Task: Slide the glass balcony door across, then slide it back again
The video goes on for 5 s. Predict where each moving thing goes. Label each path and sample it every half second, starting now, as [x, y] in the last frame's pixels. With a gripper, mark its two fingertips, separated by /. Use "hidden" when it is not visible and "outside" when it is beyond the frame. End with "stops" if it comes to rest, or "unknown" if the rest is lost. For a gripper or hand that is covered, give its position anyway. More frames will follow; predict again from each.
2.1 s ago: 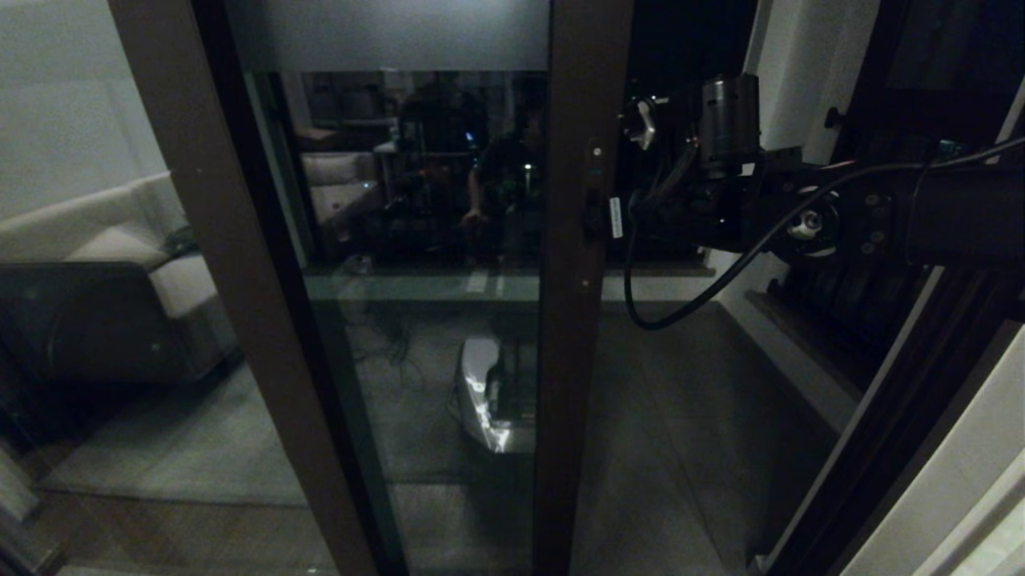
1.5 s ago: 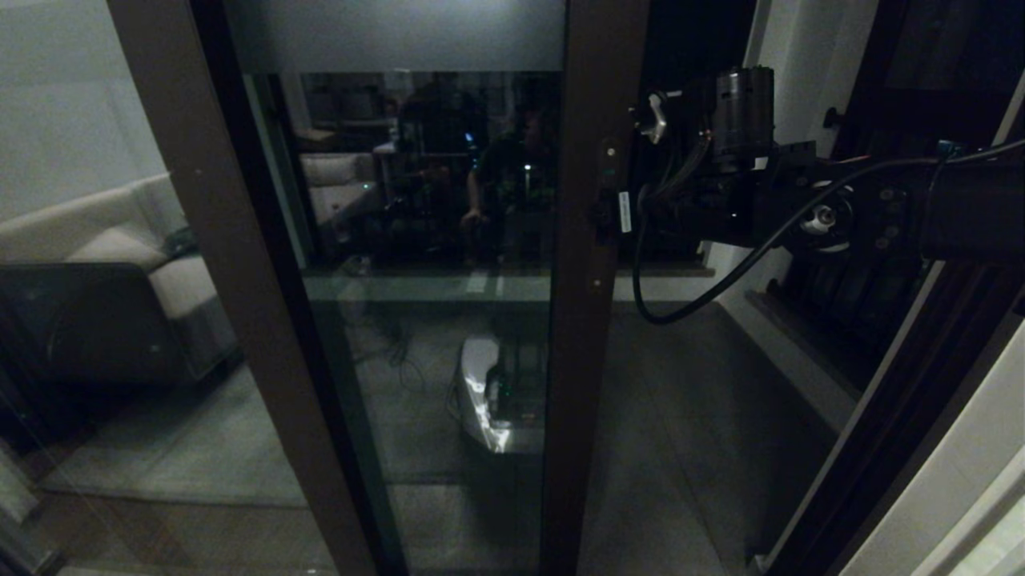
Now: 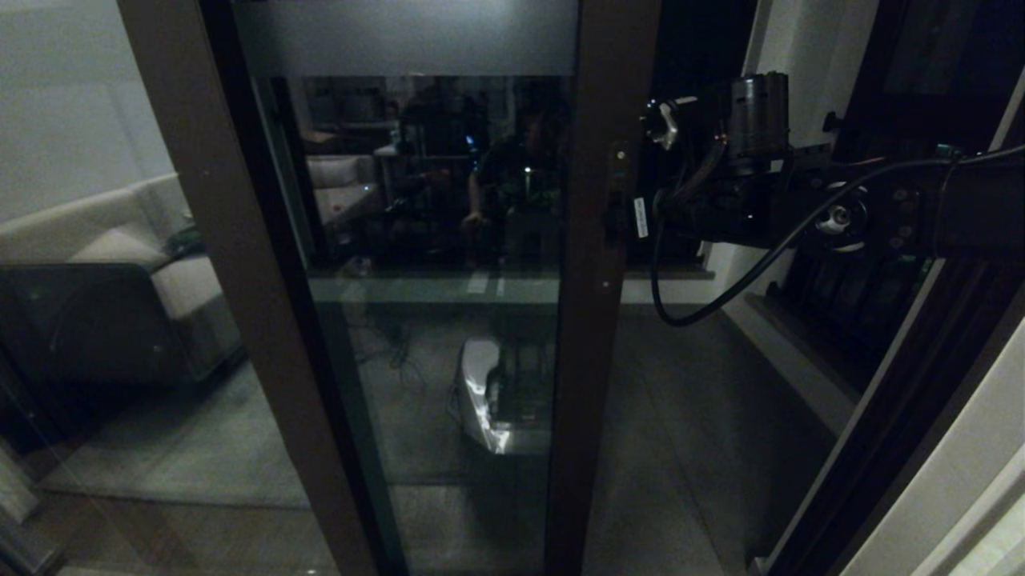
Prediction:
sliding glass door: [378, 277] [384, 278] [390, 278] [397, 278] [406, 278] [412, 278] [420, 278] [429, 278] [434, 277] stops
robot's right gripper: [652, 197]/[655, 196] [660, 198]/[662, 198] [672, 199]/[674, 198] [683, 199]/[686, 198] [693, 201]/[696, 200] [704, 202]/[707, 202] [718, 203]/[720, 203] [731, 203]/[734, 203] [738, 202]/[740, 201] [733, 192]/[735, 191] [745, 181]/[747, 181]

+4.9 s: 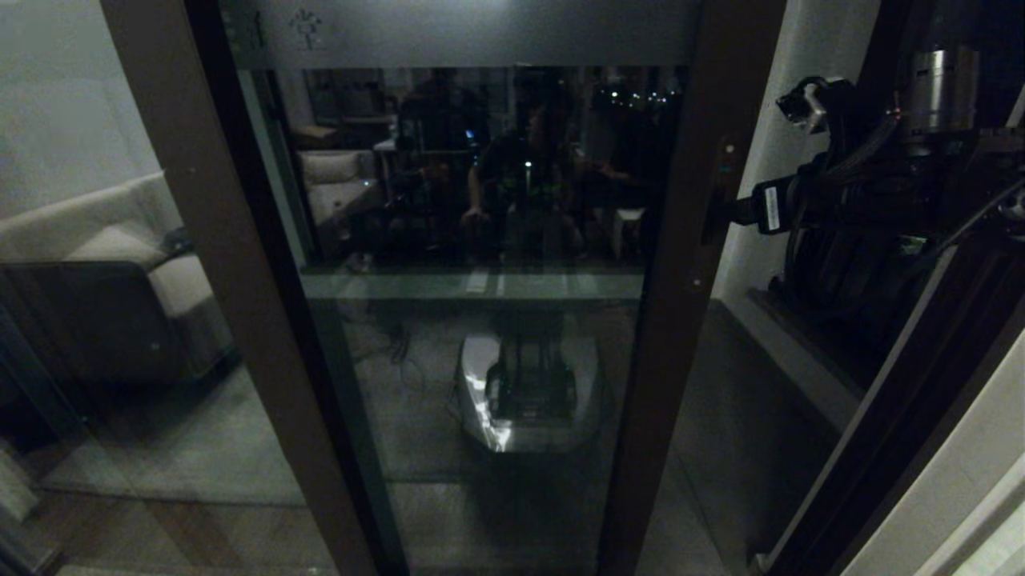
sliding glass door: [439, 272] [439, 272] [439, 272] [439, 272] [439, 272] [440, 272] [446, 273] [454, 274] [466, 274] [474, 274] [481, 274]
robot's right gripper: [742, 185]/[744, 184] [746, 180]/[749, 179] [731, 197]/[734, 196] [723, 205]/[726, 204] [741, 204]/[744, 203] [752, 203]/[755, 202] [762, 203]/[764, 202] [769, 205]/[772, 204] [782, 207]/[785, 207] [794, 211]/[797, 210] [803, 210]/[805, 210]

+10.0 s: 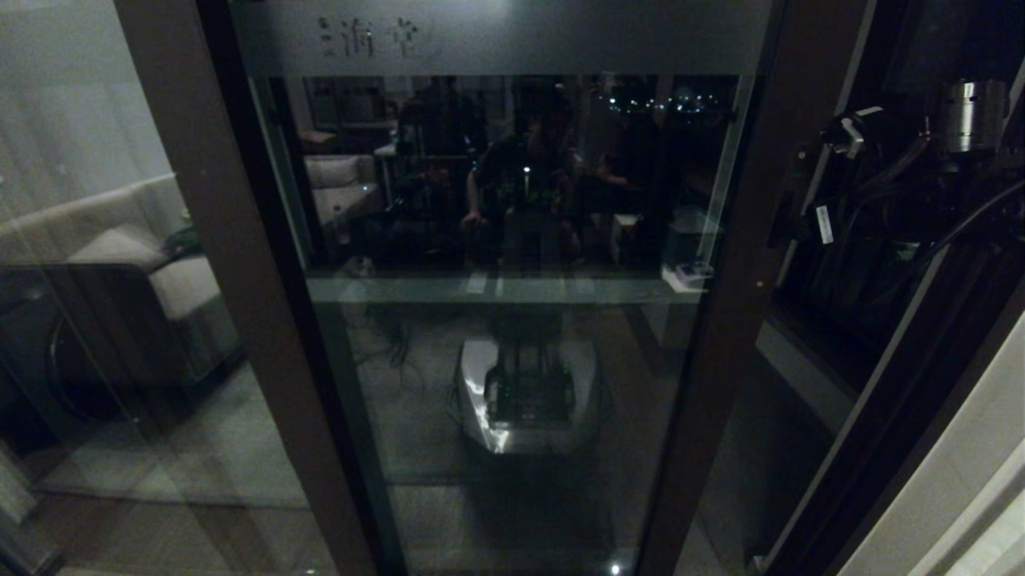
sliding glass door: [485, 270] [491, 270] [496, 270] [507, 270] [516, 270] [518, 270] [519, 270] [520, 270] [529, 268] stops
robot's right gripper: [813, 211]/[815, 210] [820, 212]/[822, 211] [828, 212]/[831, 212] [834, 212]/[836, 211] [842, 212]/[845, 211] [851, 212]/[854, 211] [855, 212]/[858, 212] [858, 213]/[861, 212] [869, 206]/[871, 206] [870, 204]/[874, 204] [882, 208]/[885, 208]

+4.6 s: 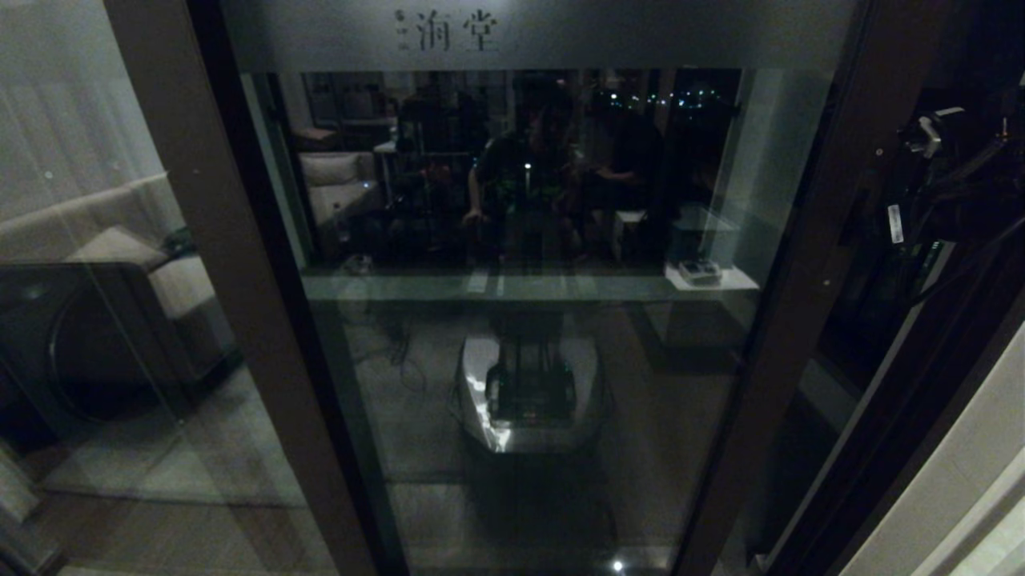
sliding glass door: [533, 267] [536, 267] [538, 267] [552, 267] [562, 266] [566, 266] [569, 266] [579, 266] [589, 265] stops
robot's right gripper: [872, 205]/[875, 204] [884, 209]/[887, 208] [896, 210]/[899, 209] [910, 209]/[913, 208] [924, 212]/[927, 211] [932, 212]/[935, 211] [941, 212]/[944, 211] [955, 213]/[958, 212] [965, 214]/[968, 213] [972, 216]/[976, 216] [976, 212]/[980, 211]

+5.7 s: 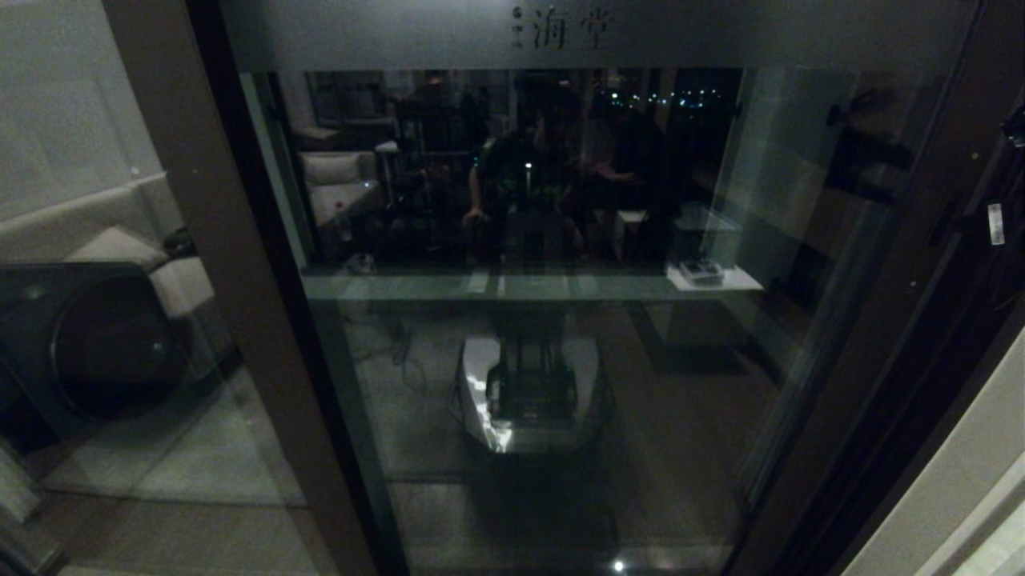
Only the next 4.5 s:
robot's right gripper: [987, 204]/[991, 203] [971, 190]/[974, 189] [922, 204]/[925, 204] [918, 205]/[921, 205] [917, 206]/[920, 206] [920, 208]/[923, 207] [923, 208]/[926, 208] [929, 210]/[932, 210] [939, 212]/[943, 211] [961, 214]/[964, 214]

